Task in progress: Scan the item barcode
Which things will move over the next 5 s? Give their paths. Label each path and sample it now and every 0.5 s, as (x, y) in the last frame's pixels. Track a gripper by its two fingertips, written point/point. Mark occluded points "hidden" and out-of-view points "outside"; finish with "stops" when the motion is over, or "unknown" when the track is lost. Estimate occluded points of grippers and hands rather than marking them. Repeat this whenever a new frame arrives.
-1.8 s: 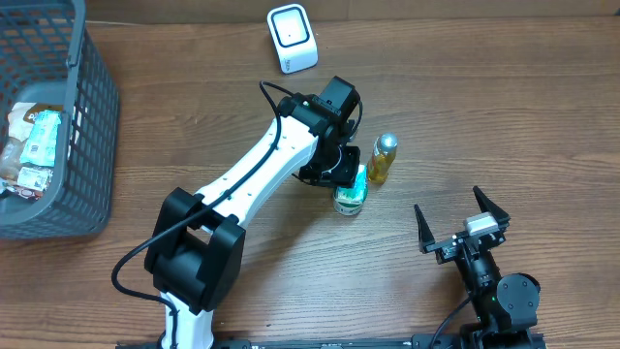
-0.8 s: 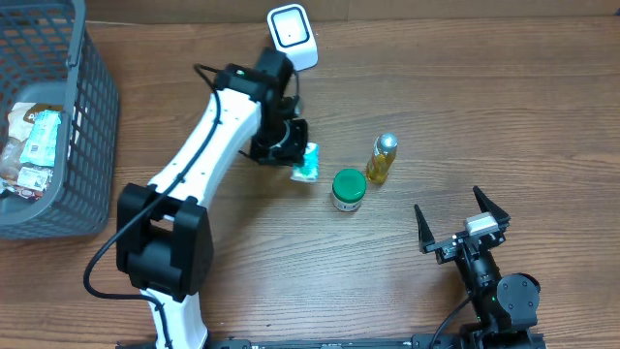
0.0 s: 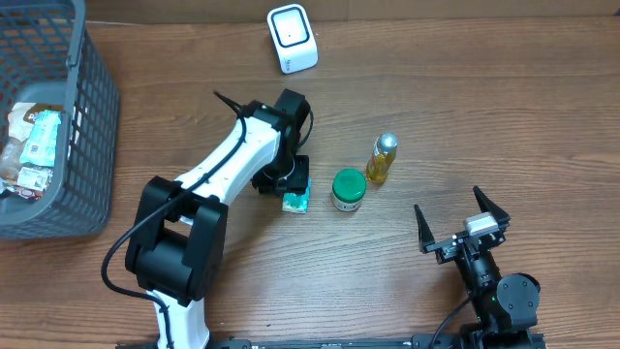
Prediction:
small teal tissue pack: (296, 195) (296, 193) (296, 193) (296, 193) (296, 193) (296, 193) (297, 193) (297, 193) (297, 194) (302, 189) (321, 173)
green-lidded jar: (349, 190) (349, 190) (349, 190) (351, 191) (364, 195) (375, 199) stops
robot's left gripper: (280, 193)/(299, 193) (307, 169)/(307, 169) (321, 173)/(322, 173) (330, 178)/(331, 178) (346, 186)/(347, 186) (340, 189)/(344, 190) (311, 181)/(323, 183) (304, 189)/(317, 192) (301, 190)/(315, 192) (303, 194)/(304, 194) (322, 161)/(322, 161)

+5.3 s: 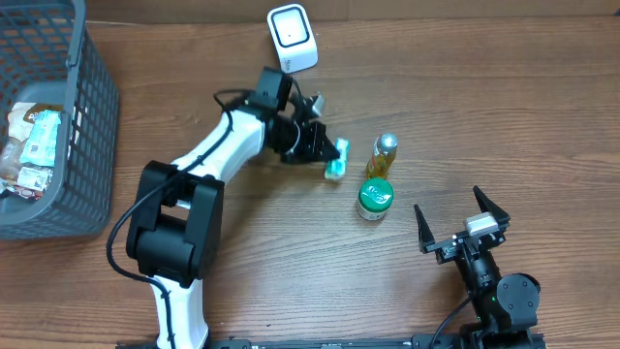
small teal tissue pack: (337, 159) (346, 176) (346, 185) (347, 193) stops
robot's left gripper: (337, 155)/(337, 155) (344, 173)/(344, 173) (347, 185)/(348, 185) (345, 194)/(353, 191) (334, 188)/(354, 178) (288, 109)/(333, 104) outside outside outside outside outside/(4, 67)

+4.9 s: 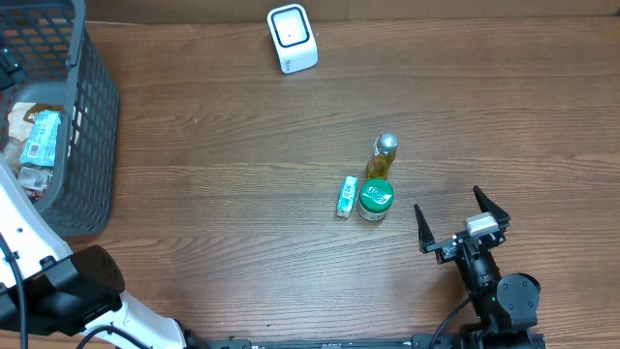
flat teal wipes packet: (42, 139) (42, 139) (42, 139) (42, 139) (42, 139) (42, 139) (43, 139) (44, 140) (44, 140) (57, 145) (74, 144)
robot's left gripper: outside/(3, 66) outside/(5, 67) outside/(25, 82) outside/(14, 89) outside/(6, 92) outside/(42, 111) (20, 135)/(68, 122) (30, 149)/(76, 137) (29, 153)/(61, 145) outside/(37, 148) (17, 167)/(65, 151)

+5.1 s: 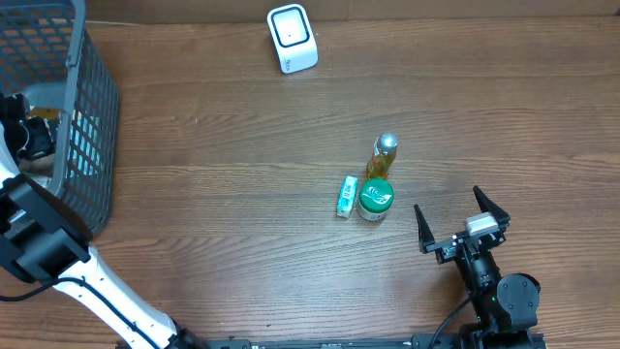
flat teal wipes packet: (77, 143) (78, 145) (79, 147) (79, 150) (65, 143) (49, 108) (56, 62) (162, 66) (283, 108) (341, 138) (342, 132)
robot's left gripper: (21, 164)/(68, 147) (45, 151)/(86, 133) (63, 140)/(107, 128) (74, 150)/(107, 140) (59, 141)/(87, 132) (16, 104)/(49, 91) outside/(29, 38) (146, 69)/(191, 69) (277, 93)/(314, 101) (327, 115)/(362, 125) (301, 104)/(330, 109)

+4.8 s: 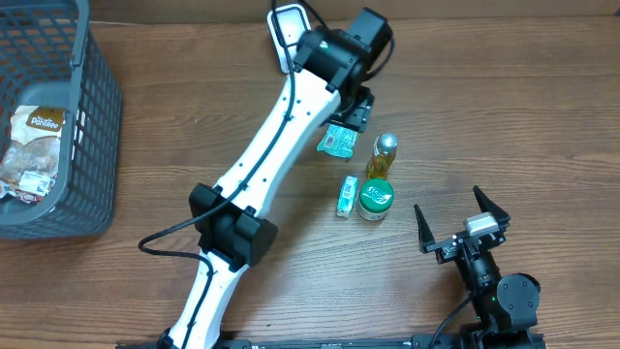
robot's left gripper: (313, 110)/(349, 118) (288, 105)/(314, 109) (294, 94)/(319, 99) (212, 82)/(247, 86) (189, 126)/(225, 127) (167, 152)/(220, 149) (178, 141)/(243, 137) (179, 137)/(244, 133) (193, 129)/(255, 126) (192, 124)/(254, 120) (194, 131)/(255, 128)

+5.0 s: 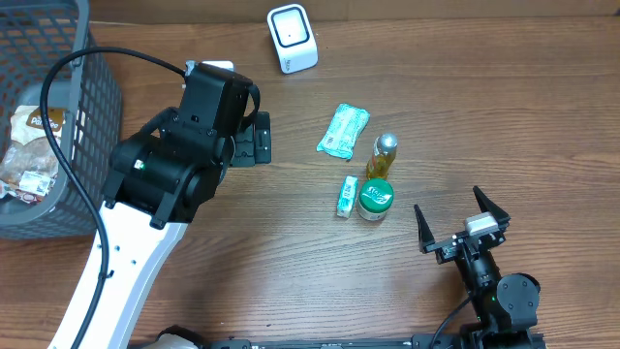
robot's left gripper: (194, 131)/(255, 128) (194, 133)/(256, 131) (195, 134)/(256, 131) (195, 134)/(256, 131) (195, 134)/(256, 131) (196, 129)/(257, 126) (200, 124)/(260, 120) (163, 77)/(228, 70) outside/(25, 20) outside/(30, 100) (19, 179)/(68, 162)

